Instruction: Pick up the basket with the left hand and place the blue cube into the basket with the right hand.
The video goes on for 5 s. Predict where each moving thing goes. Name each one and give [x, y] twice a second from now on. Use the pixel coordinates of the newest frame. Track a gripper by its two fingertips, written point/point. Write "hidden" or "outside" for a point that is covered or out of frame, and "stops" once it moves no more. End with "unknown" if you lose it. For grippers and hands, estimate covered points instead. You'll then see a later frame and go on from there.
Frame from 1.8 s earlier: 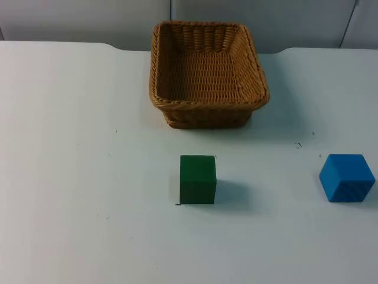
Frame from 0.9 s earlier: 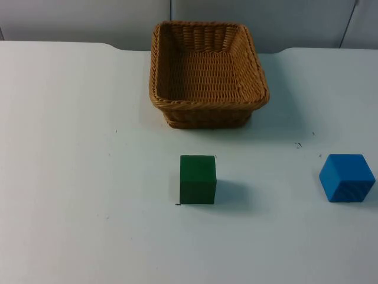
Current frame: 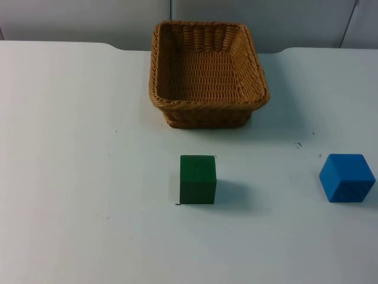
brown wicker basket: [209, 77] [209, 77] [209, 77] [209, 77] [209, 77] [209, 77] [208, 72] [208, 48] [208, 24] [186, 29] [149, 45]
left gripper: outside outside outside outside [122, 47]/[172, 32] [146, 78]/[191, 62] [149, 80]/[191, 64] [149, 59]/[180, 48] [148, 38]/[168, 32] [123, 45]/[142, 40] [81, 61]/[101, 57]

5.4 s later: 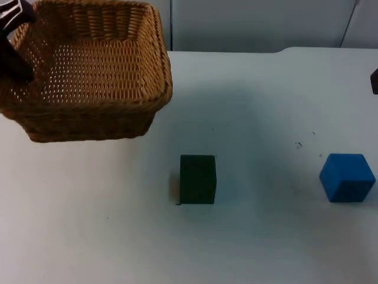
brown wicker basket: [86, 73] [85, 82] [84, 91] [84, 92] [86, 93] [87, 94] [88, 95] stops
blue cube: [347, 178] [347, 178] [347, 178] [347, 178] [347, 178] [344, 178] [342, 177] [344, 114] [347, 8] hidden hidden
left gripper: [12, 80]/[32, 76] [7, 89]/[27, 85] [2, 99]/[22, 95] [3, 99]/[23, 95] [4, 100]/[24, 97] [5, 101]/[25, 98] stops
right gripper: [374, 92]/[377, 93] [358, 118]/[377, 120] [343, 144]/[377, 146] [320, 168]/[377, 171] [311, 168]/[376, 173] [314, 166]/[370, 171] [320, 165]/[367, 169] outside outside outside outside

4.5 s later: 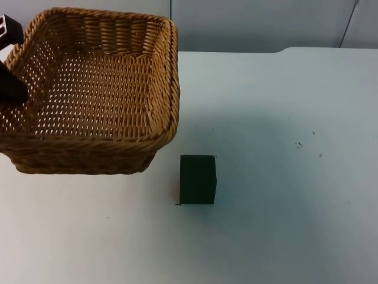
brown wicker basket: [89, 93] [90, 93] [90, 93] [90, 93] [90, 93] [90, 92] [90, 93] [90, 94] [85, 101] [75, 113] [66, 124]
blue cube: hidden hidden [122, 38] [118, 57] [116, 69] [112, 62] [107, 60] [102, 63] [94, 72] [85, 86] [76, 99]
left gripper: [8, 102]/[28, 98] [8, 102]/[28, 98] [8, 102]/[28, 98] [8, 102]/[28, 98] [8, 102]/[28, 98] [8, 102]/[29, 98] [8, 102]/[29, 98] [8, 102]/[28, 98] [6, 108]/[24, 105] [3, 119]/[17, 115] [0, 130]/[11, 126]
right gripper: outside outside [97, 26]/[146, 21] [94, 47]/[141, 42] [93, 60]/[140, 54] [89, 54]/[137, 48] [86, 50]/[136, 44] outside outside outside outside

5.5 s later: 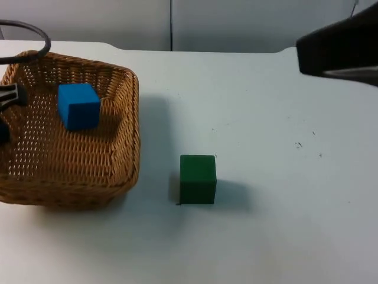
brown wicker basket: [61, 131] [58, 135] [54, 138] stops
blue cube: [79, 106] [74, 109] [70, 111] stops
left gripper: [0, 140]/[9, 137] [0, 148]/[4, 143] [0, 155]/[0, 149] outside outside outside outside outside outside outside outside

